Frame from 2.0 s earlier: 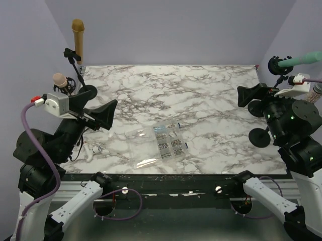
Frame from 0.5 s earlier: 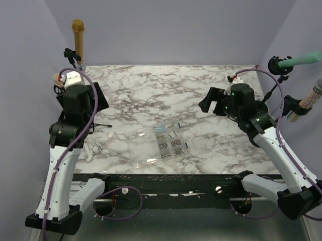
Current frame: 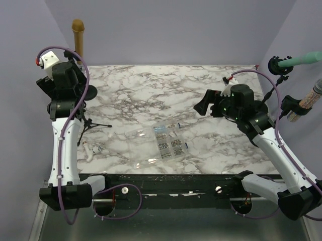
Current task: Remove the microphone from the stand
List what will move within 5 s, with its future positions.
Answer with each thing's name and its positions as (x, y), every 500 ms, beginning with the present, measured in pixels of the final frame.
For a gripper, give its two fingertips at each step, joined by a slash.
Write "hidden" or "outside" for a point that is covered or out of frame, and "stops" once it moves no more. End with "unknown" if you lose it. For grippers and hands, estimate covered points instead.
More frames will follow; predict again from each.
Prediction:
peach microphone: hidden hidden hidden hidden hidden hidden (52, 56) (83, 65) (137, 92) (159, 107) (162, 115)
robot's left gripper: (56, 88)/(75, 76) (52, 82)/(70, 72) (52, 81)/(67, 73) (53, 81)/(65, 75) (52, 79)/(61, 74) (39, 65)/(49, 60) (15, 53)/(29, 45) (76, 58)/(84, 52) (137, 95)/(140, 88) (145, 108)/(146, 99) (149, 119)/(149, 111)
robot's right gripper: (195, 106)/(211, 107) (195, 108)/(210, 109) (195, 110)/(211, 109) (195, 110)/(211, 110) (195, 110)/(211, 110) (195, 111)/(211, 110) (194, 111)/(210, 111) (194, 111)/(209, 111) (194, 112)/(209, 113) (195, 114)/(210, 115) (196, 116)/(211, 117)

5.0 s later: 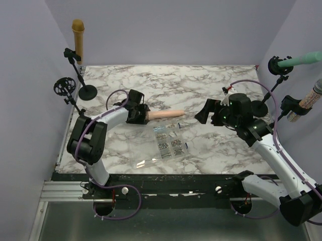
black tripod stand with shock mount: (81, 111) (81, 111) (81, 111) (81, 111) (81, 111) (81, 111) (81, 111) (81, 111) (81, 111) (82, 111) (88, 111)
robot's left gripper: (149, 119)/(149, 111) (147, 120)/(147, 112) (149, 119)/(149, 107) (148, 120)/(149, 105) (143, 102)/(149, 87) (112, 98)/(128, 91) (92, 106)/(111, 98) (77, 111)/(95, 101) (66, 106)/(82, 97) (70, 103)/(78, 99) (76, 101)/(82, 99)
robot's right gripper: (196, 116)/(211, 117) (197, 116)/(213, 117) (198, 116)/(214, 117) (198, 116)/(214, 117) (198, 117)/(214, 118) (194, 116)/(209, 117) (172, 113)/(181, 116) (159, 115)/(167, 118) (163, 115)/(172, 117) (162, 117)/(171, 119) (150, 116)/(160, 120)

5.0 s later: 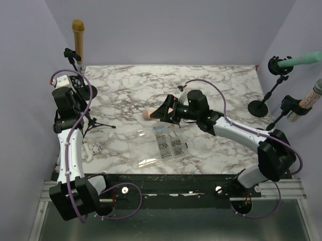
black tripod stand with shock mount: (88, 111) (103, 109) (112, 109) stops
robot's left gripper: (76, 101)/(82, 99) (92, 98)/(98, 95) (101, 99)/(107, 97) (98, 97)/(104, 94) (97, 96)/(102, 93) (98, 102)/(112, 94) (99, 99)/(115, 93) (98, 88)/(115, 84) (99, 92)/(116, 90) stops
robot's right gripper: (151, 116)/(160, 120) (127, 114)/(137, 121) (116, 107)/(125, 116) (116, 109)/(125, 117) (116, 108)/(124, 115) (118, 109)/(126, 116) (117, 106)/(125, 115) (114, 103)/(120, 110) (115, 104)/(120, 110) (115, 108)/(117, 110) (114, 109)/(115, 111)

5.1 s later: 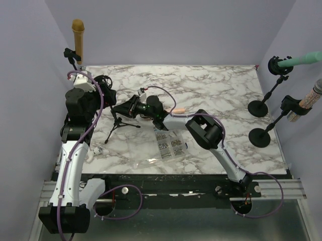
robot's right gripper: (114, 109)/(115, 111) (115, 111)/(115, 112) (116, 106)/(122, 112) (115, 101)/(123, 107) (112, 107)/(117, 111) (114, 110)/(114, 110) (111, 111)/(112, 111) (110, 111)/(110, 111) (109, 109)/(114, 114) (109, 103)/(118, 111) (106, 104)/(114, 110)

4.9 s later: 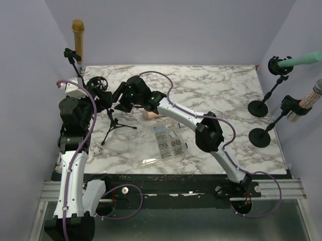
black tripod stand with shock mount: (110, 110) (110, 110) (109, 110) (110, 111) (110, 112) (112, 117) stops
robot's left gripper: (95, 95)/(110, 91) (95, 95)/(110, 91) (95, 95)/(110, 92) (95, 96)/(110, 92) (94, 96)/(109, 92) (94, 95)/(109, 91) (97, 96)/(111, 92) (100, 99)/(115, 95) (85, 81)/(100, 75) (67, 55)/(88, 54) (63, 38)/(84, 39)
robot's right gripper: (106, 102)/(115, 109) (108, 108)/(114, 113) (110, 112)/(111, 112) (111, 112)/(112, 113) (110, 111)/(112, 113) (115, 105)/(120, 110) (128, 102)/(138, 106) (160, 104)/(175, 101) (168, 119)/(183, 113) (172, 121)/(184, 114) (174, 119)/(187, 110)

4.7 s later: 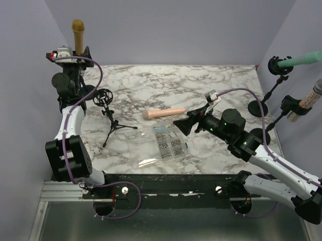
gold microphone: (78, 41) (78, 41) (77, 40) (100, 44) (123, 47) (139, 53) stops
black round-base stand with clip: (80, 76) (80, 76) (80, 76) (100, 79) (120, 82) (132, 85) stops
robot's left gripper: (64, 46)/(86, 46) (67, 36)/(86, 39) (73, 31)/(80, 32) (89, 32)/(95, 33) (117, 34)/(123, 36) (138, 46)/(144, 48) (129, 51)/(148, 55) (111, 74)/(132, 79) (96, 86)/(118, 87) (87, 87)/(108, 84) (93, 86)/(111, 83)
robot's right gripper: (174, 121)/(187, 112) (173, 119)/(185, 111) (171, 117)/(184, 110) (176, 117)/(190, 111) (179, 118)/(192, 113) (177, 120)/(191, 116) (172, 111)/(187, 110) (154, 94)/(172, 94) (135, 75)/(154, 78) (131, 60)/(150, 64) (134, 55)/(150, 59)

